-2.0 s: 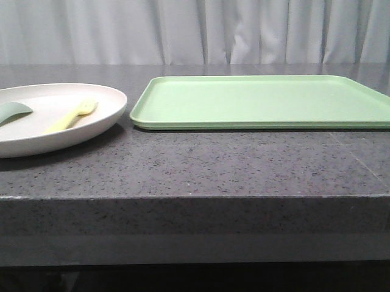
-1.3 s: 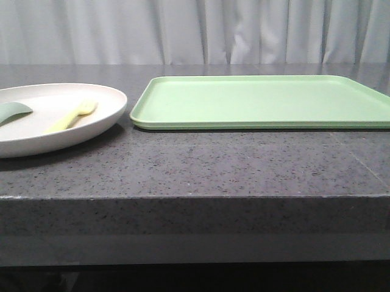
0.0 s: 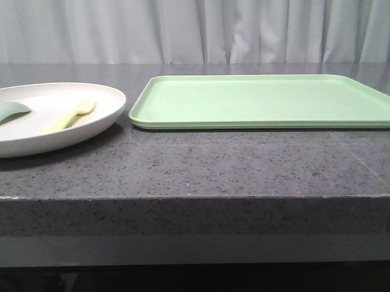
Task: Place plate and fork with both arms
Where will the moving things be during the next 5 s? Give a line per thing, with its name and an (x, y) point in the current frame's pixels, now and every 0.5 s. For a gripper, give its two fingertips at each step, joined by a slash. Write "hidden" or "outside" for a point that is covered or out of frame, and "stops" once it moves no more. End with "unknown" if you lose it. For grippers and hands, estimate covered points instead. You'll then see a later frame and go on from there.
white plate: (56, 119) (56, 119) (56, 119) (56, 119) (56, 119) (56, 119) (52, 119) (57, 114) (59, 71) (150, 39) (234, 60)
yellow fork: (72, 116) (72, 116) (72, 116) (72, 116) (72, 116) (72, 116) (64, 117) (65, 117) (77, 70) (181, 39) (261, 61)
grey-green spoon: (11, 112) (11, 112) (11, 112) (11, 112) (11, 112) (13, 111) (12, 109) (16, 102) (17, 65) (114, 38) (198, 59)
robot's left gripper: outside outside outside outside outside outside outside outside outside (62, 30)/(64, 29) (185, 61)/(186, 60)

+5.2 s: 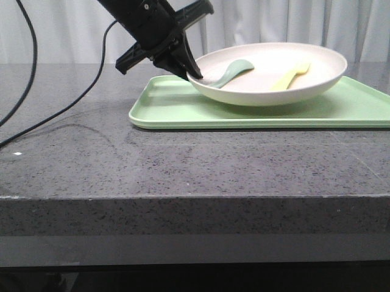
white plate: (267, 74) (266, 83) (265, 92) stops
yellow fork: (290, 76) (291, 85) (291, 94) stops
grey-green spoon: (230, 74) (231, 82) (233, 89) stops
robot's left gripper: (194, 74)/(195, 73) (194, 81)/(196, 80) (189, 84)/(203, 74) (179, 49)/(192, 41) (160, 46)/(160, 46) outside outside outside outside outside outside
robot's right gripper: outside outside outside outside outside outside outside outside (305, 15)/(355, 30) (273, 69)/(311, 75) (267, 87)/(303, 93)

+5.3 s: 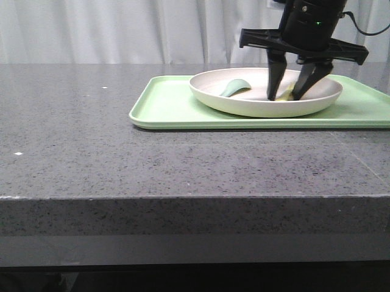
yellow fork: (288, 93) (284, 92) (294, 63) (337, 39) (365, 61) (363, 91) (363, 99) (363, 102) stops
robot's right gripper: (275, 90)/(297, 93) (282, 91)/(289, 92) (285, 76)/(291, 77) (340, 38)/(347, 39) (371, 51)/(378, 51) (359, 92)/(366, 92) (355, 92)/(371, 93) (351, 84)/(376, 84) (378, 37)/(378, 37) outside outside

